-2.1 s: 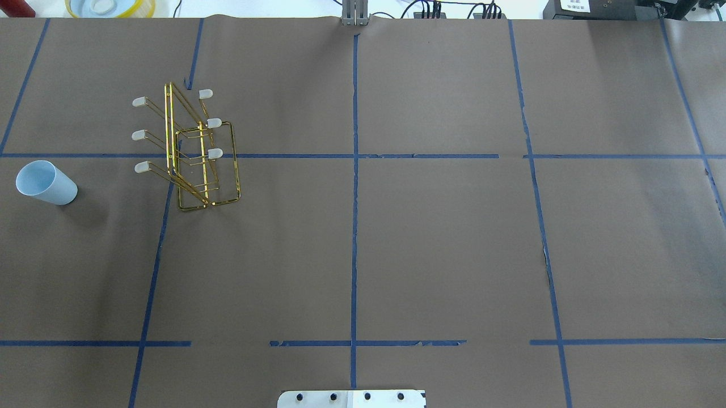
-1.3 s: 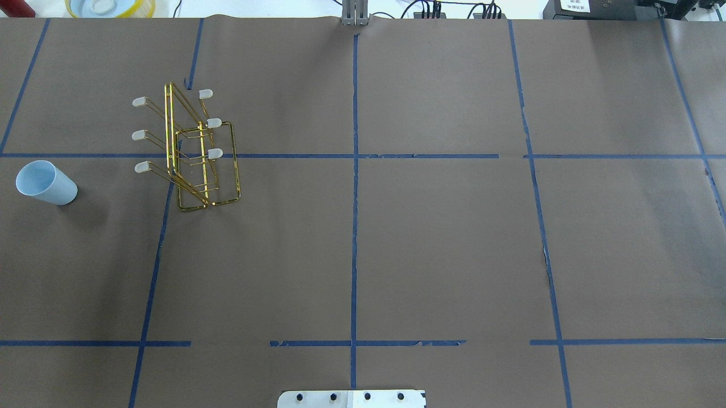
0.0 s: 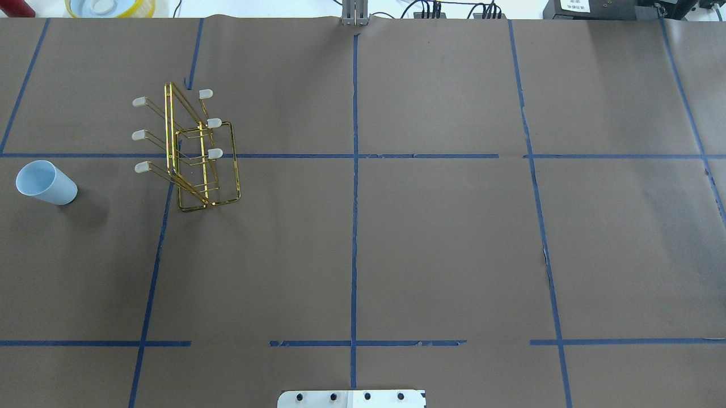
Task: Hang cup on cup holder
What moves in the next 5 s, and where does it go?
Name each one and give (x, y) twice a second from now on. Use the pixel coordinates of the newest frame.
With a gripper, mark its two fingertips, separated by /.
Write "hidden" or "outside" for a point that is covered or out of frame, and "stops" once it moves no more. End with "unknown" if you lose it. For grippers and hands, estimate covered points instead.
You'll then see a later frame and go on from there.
robot's left gripper: outside outside outside outside outside outside/(29, 129) outside/(42, 147) outside/(46, 164) (6, 182)/(53, 177) (8, 191)/(54, 185) (23, 192)/(68, 186)

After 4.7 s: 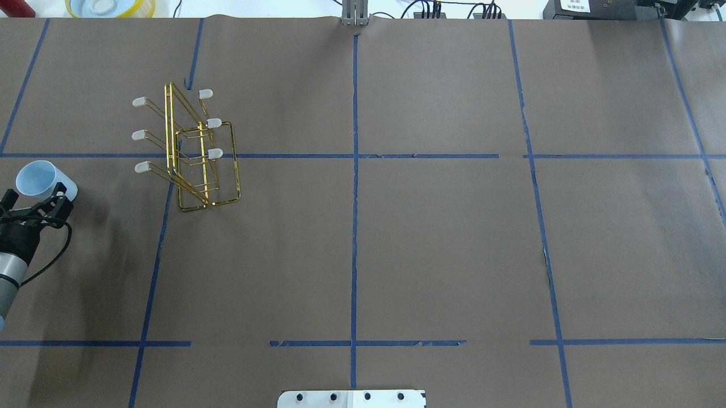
light blue cup: (47, 182) (47, 182) (47, 182) (47, 182) (42, 182) (41, 182) (42, 182) (44, 180) (50, 172) (62, 165) (61, 161)
robot's left gripper: (14, 191)/(60, 186) (24, 192)/(68, 187) (26, 194)/(71, 189) (32, 192)/(76, 187) (21, 188)/(65, 181) (31, 185)/(73, 178) (30, 184)/(73, 176) (37, 180)/(71, 173) (45, 173)/(75, 167) (64, 163)/(92, 161) (75, 158)/(104, 160)

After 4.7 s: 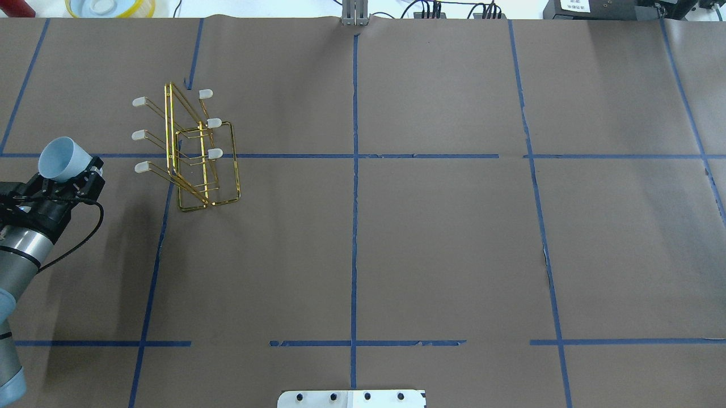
light blue cup: (68, 162) (53, 159) (39, 156) (26, 153) (21, 147) (15, 141) (10, 135) (13, 126) (24, 114) (54, 133) (86, 154)
robot's left gripper: (71, 160)/(99, 160) (78, 155)/(107, 158) (50, 150)/(85, 161) (9, 136)/(50, 154) outside/(31, 143) outside/(21, 136) outside/(3, 123) outside (21, 90)/outside (55, 113)/(25, 123) (99, 134)/(67, 143)

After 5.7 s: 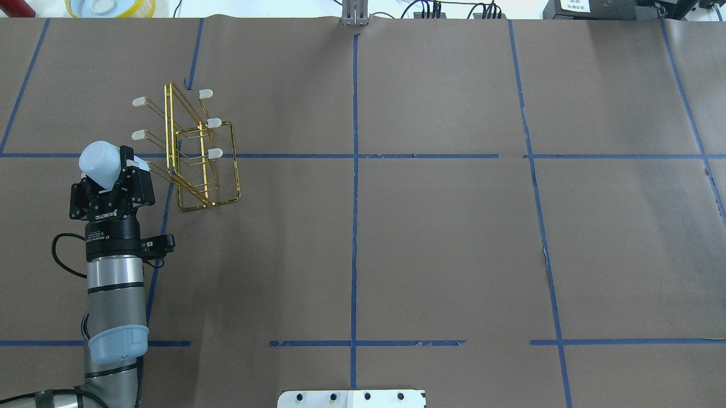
light blue cup: (113, 168) (112, 165) (115, 159) (117, 155) (121, 159) (125, 160) (127, 160) (128, 160) (145, 171) (152, 178) (152, 179)
robot's left gripper: (125, 148)/(93, 156) (121, 142)/(89, 151) (119, 133)/(88, 142) (129, 135)/(98, 144) (132, 140)/(101, 148) (136, 140)/(105, 148) (139, 141)/(108, 149) (140, 141)/(109, 149) (141, 139)/(109, 148) (148, 139)/(106, 150) (154, 131)/(109, 141)

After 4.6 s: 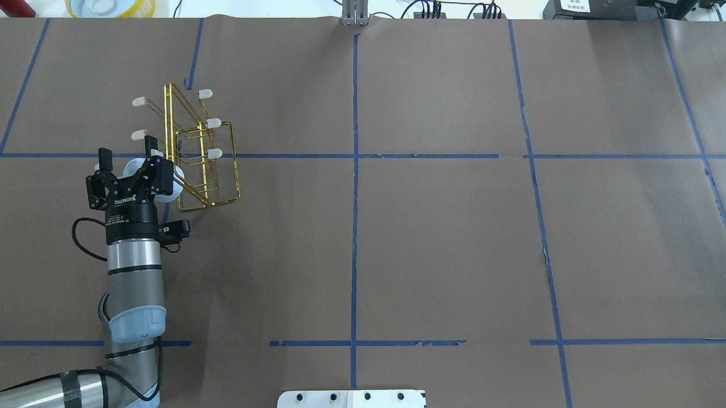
robot's left gripper: (149, 138)/(106, 149) (154, 130)/(109, 140) (156, 113)/(108, 120) (146, 94)/(98, 102) (133, 84)/(88, 94) (135, 78)/(91, 87) (116, 74)/(90, 90) (61, 63)/(64, 88) outside/(24, 85) (4, 64)/(42, 110) outside/(4, 125)

